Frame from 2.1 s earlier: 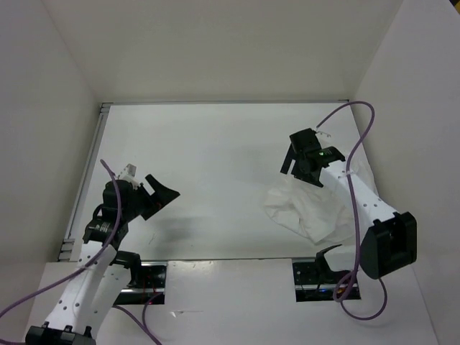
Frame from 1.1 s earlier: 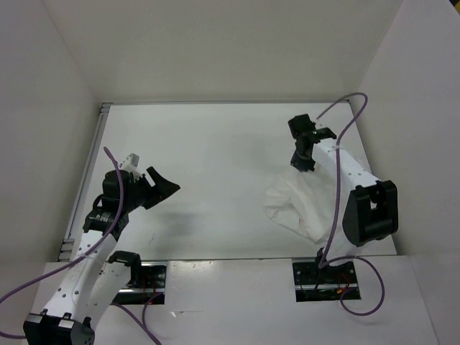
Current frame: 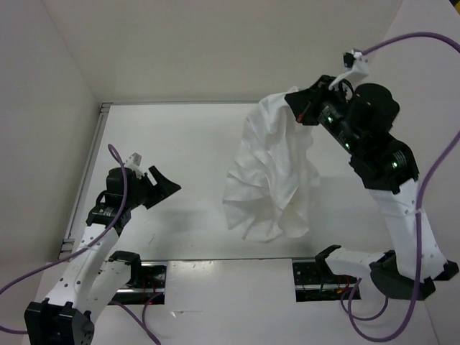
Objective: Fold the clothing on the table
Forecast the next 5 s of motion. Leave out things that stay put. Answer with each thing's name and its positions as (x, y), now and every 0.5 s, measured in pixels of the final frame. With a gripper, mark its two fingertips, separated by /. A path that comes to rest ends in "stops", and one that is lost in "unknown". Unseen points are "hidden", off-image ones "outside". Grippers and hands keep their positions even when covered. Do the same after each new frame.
white pleated skirt: (272, 172) (276, 186) (264, 188) (264, 188) (262, 186) (255, 181) (242, 176) (239, 178) (237, 180) (234, 183) (235, 187)
robot's left gripper: (166, 194)/(179, 186) (165, 194)/(178, 186) (175, 195)/(183, 190) (228, 194)/(242, 193) (225, 196)/(226, 196) (208, 174)/(208, 174) (201, 156)/(201, 156) (203, 155)/(203, 155) (200, 160)/(200, 160) (197, 159)/(197, 159) (195, 161)/(195, 161)
robot's right gripper: (284, 94)/(284, 94) (237, 130)/(253, 130) (261, 157)/(279, 156) (268, 167)/(286, 166) (267, 167)/(285, 167) (267, 177)/(277, 176) (253, 206)/(258, 205) (234, 175)/(245, 174) (230, 182)/(239, 179) (232, 189)/(232, 189) (247, 174)/(247, 174)

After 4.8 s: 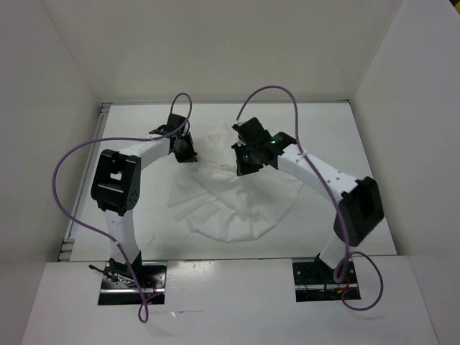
robot's left gripper: (196, 161)/(196, 161) (195, 161)/(195, 161) (194, 160)/(194, 160) (190, 155)/(190, 155) (190, 156)/(190, 156) (190, 156)/(190, 156) (190, 156)/(190, 156) (189, 156)/(189, 156) (189, 156)/(189, 156) (195, 162)/(195, 162) (169, 137)/(185, 128)
robot's right gripper: (238, 174)/(238, 174) (255, 194)/(263, 193) (237, 190)/(245, 185) (228, 177)/(236, 171) (221, 181)/(229, 175) (218, 182)/(226, 176) (219, 193)/(226, 187) (222, 194)/(222, 194) (227, 167)/(227, 167) (242, 146)/(242, 146) (229, 155)/(229, 155)

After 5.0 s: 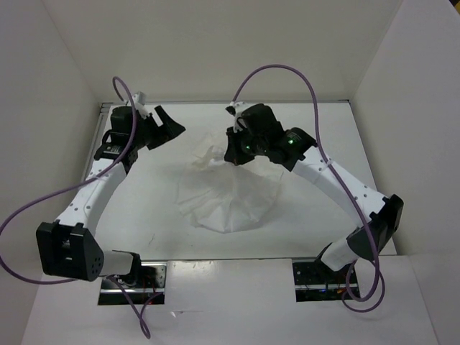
white pleated skirt: (229, 185) (211, 208) (231, 204) (236, 204) (236, 204) (250, 186) (256, 178) (261, 173) (258, 191) (255, 204) (251, 208)
robot's left gripper: (168, 137)/(184, 129) (170, 159)/(186, 149) (173, 161)/(188, 151) (186, 175)/(200, 167) (188, 178)/(202, 170) stops
robot's right gripper: (225, 157)/(225, 157) (234, 136)/(234, 136) (259, 149)/(259, 149) (263, 145)/(274, 146) (259, 154)/(267, 154) (291, 137)/(297, 139) (239, 144)/(252, 144) (244, 156)/(244, 156) (238, 164)/(245, 164) (236, 169)/(245, 169) (226, 183)/(232, 182)

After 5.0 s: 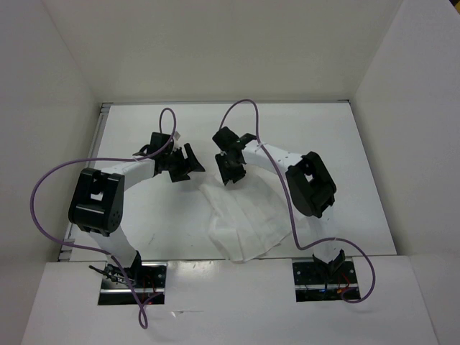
white pleated skirt: (251, 208) (249, 208) (251, 206) (252, 206) (251, 205) (241, 205) (229, 205) (222, 205) (219, 205) (219, 206) (213, 198)
robot's left gripper: (190, 178)/(204, 170) (189, 179)/(202, 171) (187, 190)/(195, 183) (188, 194)/(193, 189) (191, 190)/(195, 185) (195, 179)/(198, 175) (204, 167)/(204, 167) (191, 166)/(191, 166) (188, 162)/(188, 162) (187, 164)/(187, 164) (170, 156)/(170, 156)
robot's right gripper: (226, 183)/(233, 181) (230, 184)/(230, 184) (241, 171)/(241, 171) (241, 172)/(241, 172) (241, 172)/(241, 172) (241, 173)/(241, 173) (237, 180)/(237, 180) (251, 157)/(260, 157) (252, 162)/(263, 163) (246, 172)/(246, 172) (267, 158)/(267, 158)

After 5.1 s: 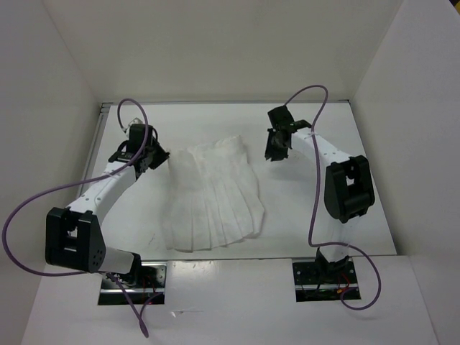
white pleated skirt: (212, 196) (208, 199) (206, 203) (220, 213) (233, 211) (234, 209) (234, 209) (234, 208) (234, 208) (231, 191) (231, 171)
robot's left gripper: (167, 156)/(167, 156) (160, 168)/(175, 156) (159, 169)/(174, 157) (159, 172)/(173, 162) (189, 169)/(197, 166) (199, 171)/(200, 170) (201, 170)/(201, 170) (201, 170)/(201, 170) (201, 169)/(201, 169) (194, 135)/(194, 135) (190, 122)/(190, 122)
robot's right gripper: (268, 159)/(271, 159) (252, 169)/(262, 170) (237, 192)/(237, 192) (265, 212)/(265, 212) (263, 183)/(266, 183) (271, 169)/(282, 171) (267, 156)/(279, 156) (268, 155)/(276, 155) (266, 158)/(266, 158) (280, 128)/(280, 128) (281, 110)/(281, 110)

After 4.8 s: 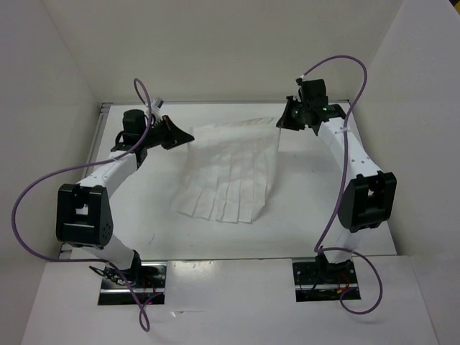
white pleated skirt: (229, 171) (235, 172) (232, 181) (226, 189) (226, 189) (226, 189) (229, 190) (230, 191) (230, 192) (229, 188) (235, 134)
robot's left gripper: (192, 137)/(192, 137) (185, 117)/(185, 117) (172, 137)/(172, 137) (182, 157)/(191, 146) (179, 143)/(189, 135) (185, 147)/(191, 144) (192, 150)/(192, 150) (193, 150)/(193, 150) (193, 150)/(193, 150) (195, 151)/(195, 151) (193, 95)/(193, 95)
robot's right gripper: (279, 124)/(279, 124) (289, 105)/(289, 105) (300, 137)/(300, 137) (276, 137)/(283, 140) (273, 130)/(281, 133) (264, 136)/(273, 137) (263, 132)/(271, 133) (264, 140)/(272, 141) (261, 144)/(267, 145) (258, 148)/(258, 148) (273, 73)/(273, 73)

